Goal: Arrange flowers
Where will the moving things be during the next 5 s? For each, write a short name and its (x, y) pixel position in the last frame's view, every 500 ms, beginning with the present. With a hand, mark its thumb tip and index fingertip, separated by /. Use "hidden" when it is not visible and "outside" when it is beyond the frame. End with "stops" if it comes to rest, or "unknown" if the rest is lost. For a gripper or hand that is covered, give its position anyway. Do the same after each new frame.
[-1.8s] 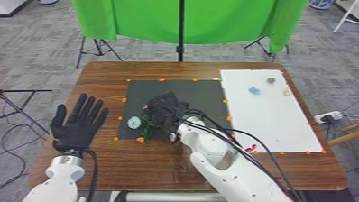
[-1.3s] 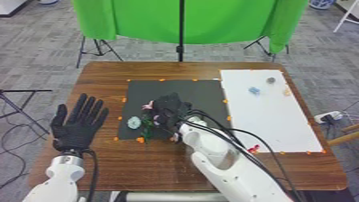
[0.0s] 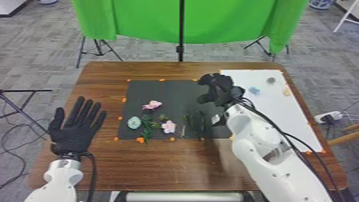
light blue flower: (254, 90) (254, 90) hidden hidden hidden hidden (182, 118) stops
right hand: (199, 101)/(199, 82) (255, 91)/(256, 80) (251, 97)/(251, 88) (225, 103)/(223, 94) (199, 108)/(195, 100) (173, 114)/(168, 105) (176, 117)/(170, 106) (178, 113)/(172, 100) (206, 107)/(201, 95) (251, 101)/(248, 92) (286, 97)/(283, 90)

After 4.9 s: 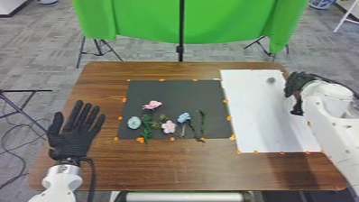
small peach flower: hidden hidden hidden (197, 107) hidden hidden (195, 121) stops
left hand: (59, 113)/(80, 102) (62, 112)/(84, 100) (62, 112)/(84, 101) (64, 111)/(85, 100) (65, 111)/(87, 99) (66, 111)/(87, 100) (66, 111)/(86, 100) (65, 112)/(86, 101) (63, 112)/(85, 101) stops
right hand: (287, 96)/(285, 89) (282, 99)/(278, 93) (258, 95)/(253, 89) (216, 103)/(210, 97) (195, 115)/(188, 108) (193, 119)/(186, 110) (195, 120)/(188, 110) (205, 114)/(197, 103) (242, 99)/(237, 84) (274, 86)/(273, 69) (273, 87)/(270, 75)

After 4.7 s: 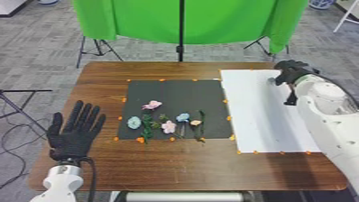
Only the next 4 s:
grey-blue flower: (271, 80) (270, 82) (250, 87) (234, 90) hidden hidden (210, 123) stops
left hand: (58, 114)/(80, 102) (62, 111)/(85, 98) (60, 110)/(82, 98) (58, 109)/(80, 97) (57, 105)/(79, 92) (58, 104)/(79, 92) (56, 104)/(78, 92) (49, 97)/(71, 84) (41, 94)/(63, 79)
right hand: (276, 84)/(275, 67) (271, 90)/(268, 81) (253, 92)/(249, 85) (234, 98)/(229, 92) (213, 120)/(209, 111) (210, 123)/(205, 113) (217, 101)/(214, 90) (249, 76)/(252, 53) (258, 75)/(268, 51)

